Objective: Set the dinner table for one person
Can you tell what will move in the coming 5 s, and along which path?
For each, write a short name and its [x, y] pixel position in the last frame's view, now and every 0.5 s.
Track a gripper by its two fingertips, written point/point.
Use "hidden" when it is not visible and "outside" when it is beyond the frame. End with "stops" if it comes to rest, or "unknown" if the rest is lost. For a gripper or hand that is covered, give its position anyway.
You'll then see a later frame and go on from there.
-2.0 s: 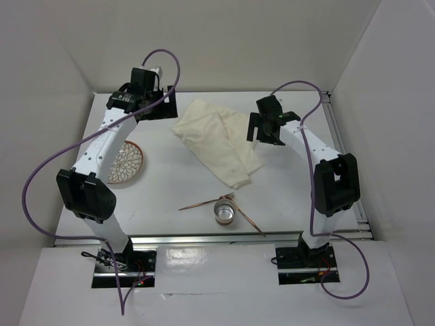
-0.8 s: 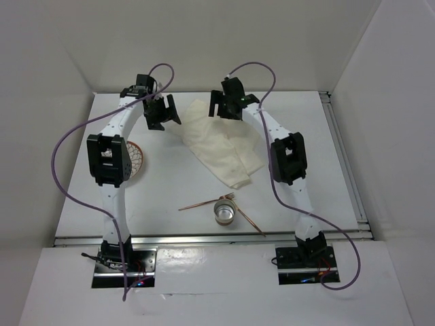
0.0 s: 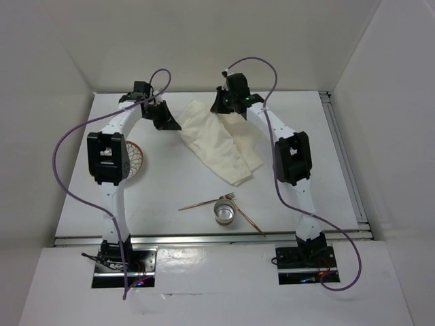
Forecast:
cream cloth placemat: [220, 141] [217, 148] [217, 149] [217, 148] [217, 142] [224, 91] [223, 117] [221, 147] [221, 147] [221, 146] [223, 135]
robot's left gripper: [180, 128]/[180, 128] [159, 138]/[173, 129] [157, 145]/[172, 134] [160, 145]/[172, 135] [169, 128]/[169, 128] [152, 74]/[152, 74] [174, 160]/[179, 155] [159, 132]/[167, 127] [155, 170]/[172, 159] [163, 164]/[172, 158] [169, 141]/[169, 141]
robot's right gripper: [212, 110]/[212, 110] [233, 164]/[245, 161] [234, 144]/[252, 146] [227, 144]/[242, 147] [234, 139]/[234, 139] [264, 70]/[264, 70] [264, 136]/[271, 140] [277, 132]/[292, 141] [264, 185]/[278, 199] [257, 179]/[267, 190] [261, 160]/[261, 160]

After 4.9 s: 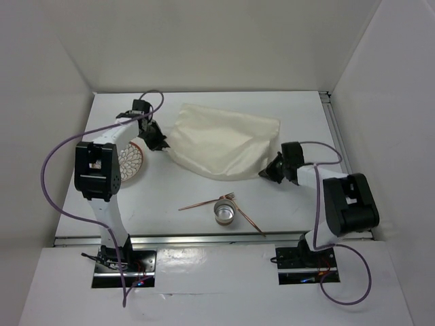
cream cloth placemat: [224, 141] [215, 91] [217, 136] [221, 157] [221, 157] [221, 157] [222, 147] [220, 109] [214, 122] [217, 118] [217, 125]
robot's left gripper: [169, 149]/[169, 149] [155, 75]/[155, 75] [159, 165]/[170, 154] [153, 159]/[159, 156] [155, 190]/[168, 183] [164, 191]/[167, 188] [166, 174]/[166, 174] [152, 89]/[152, 89] [143, 88]/[143, 88] [141, 88]/[141, 88] [131, 100]/[131, 100]
robot's right gripper: [261, 173]/[261, 173] [277, 72]/[277, 72] [269, 169]/[280, 179] [277, 165]/[285, 172] [268, 190]/[278, 204] [267, 190]/[274, 203] [272, 175]/[272, 175] [284, 85]/[284, 85] [285, 89]/[285, 89] [288, 84]/[288, 84] [298, 93]/[298, 93]

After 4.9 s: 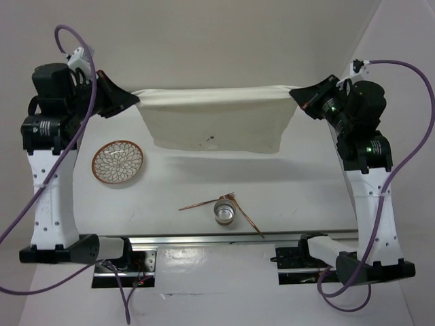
cream cloth placemat: [216, 119] [218, 141] [220, 125] [219, 127] [223, 141] [223, 141] [223, 141] [220, 149] stops
robot's left gripper: [135, 97]/[135, 97] [136, 98]/[136, 98] [150, 73]/[150, 73] [152, 119]/[160, 114] [151, 137]/[160, 133] [179, 161]/[179, 161] [176, 169]/[176, 169] [167, 180]/[167, 180] [155, 152]/[155, 152] [155, 153]/[155, 153] [169, 173]/[169, 173]
robot's right gripper: [294, 90]/[294, 90] [297, 93]/[297, 93] [278, 75]/[278, 75] [272, 116]/[272, 116] [272, 156]/[287, 167] [272, 160]/[272, 160] [269, 171]/[269, 171] [267, 181]/[267, 181] [268, 159]/[270, 161] [264, 155]/[268, 157] [266, 159]/[270, 161]

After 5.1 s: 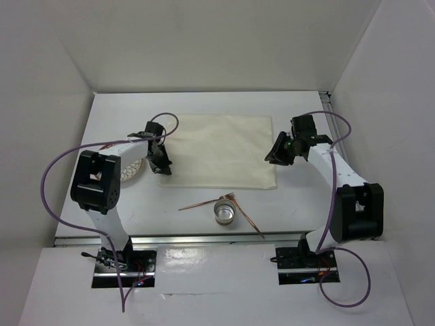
floral patterned plate: [118, 162] [118, 162] [118, 162] [118, 161] [131, 149] [149, 130] [213, 125] [224, 147] [223, 148] stops
metal cup: [224, 212] [224, 212] [224, 212] [224, 212] [224, 212] [224, 212] [224, 212] [224, 212] [224, 212] [224, 212] [220, 204]
robot's left gripper: [169, 174]/[169, 174] [164, 163]/[167, 163] [113, 178]/[127, 161] [110, 189]/[120, 172] [119, 168]/[119, 168] [131, 143]/[131, 143] [193, 131]/[193, 131] [204, 150]/[204, 150] [203, 152]/[203, 152] [188, 152]/[205, 147] [169, 115]/[188, 111]
robot's right gripper: [266, 159]/[270, 161] [266, 159]/[271, 162] [264, 155]/[276, 162] [263, 157]/[276, 164] [263, 158]/[276, 165] [263, 158]/[276, 165] [263, 158]/[276, 165] [267, 159]/[281, 166] [267, 161]/[282, 168] [233, 185]/[250, 182] [227, 211]/[238, 207]

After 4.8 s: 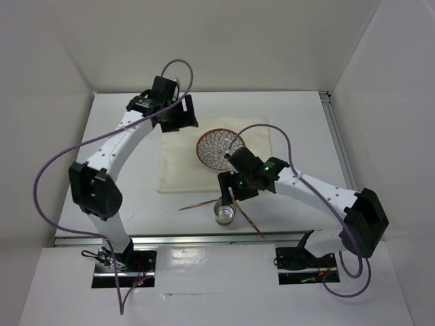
metal cup: [224, 212] [214, 195] [228, 159] [252, 117] [256, 123] stops
copper knife: [247, 217] [247, 217] [247, 217] [247, 217] [247, 217] [247, 217] [247, 217] [247, 217] [249, 217] [248, 210] [252, 189]
robot's left gripper: [178, 129]/[196, 124] [167, 120]/[185, 116] [165, 124]/[183, 120] [169, 142]/[186, 140] [173, 148]/[189, 147] [173, 153]/[189, 152] [170, 145]/[187, 145] stops
robot's right gripper: [223, 204]/[239, 199] [229, 204]/[229, 204] [250, 130]/[250, 130] [262, 118]/[262, 118] [256, 118]/[271, 123] [259, 129]/[266, 130] [232, 213]/[243, 211] [243, 221]/[254, 220] [249, 222]/[250, 222] [245, 215]/[247, 215] [249, 198]/[251, 198]

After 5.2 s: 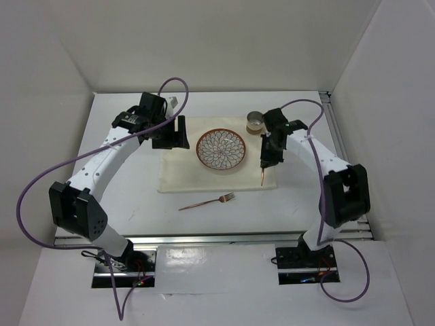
copper fork: [207, 202] [207, 202] [207, 202] [207, 202] [207, 202] [206, 202] [208, 185] [210, 160] [190, 156] [184, 156] [184, 158]
robot's left gripper: [171, 147]/[189, 146] [168, 148]/[186, 148] [166, 157]/[183, 157] [174, 180]/[191, 183] [194, 196]/[208, 206] [198, 200]/[208, 208] [208, 213]/[209, 215] [206, 157]/[208, 157] [185, 156]/[187, 156] [182, 159]/[184, 159] [176, 143]/[193, 142]
robot's right gripper: [262, 166]/[264, 166] [258, 161]/[260, 161] [257, 166]/[258, 166] [252, 165]/[263, 166] [264, 154]/[278, 155] [279, 161]/[294, 164] [280, 162]/[295, 165] [279, 162]/[294, 165] [278, 162]/[292, 165] [277, 162]/[292, 165] [274, 155]/[297, 161]

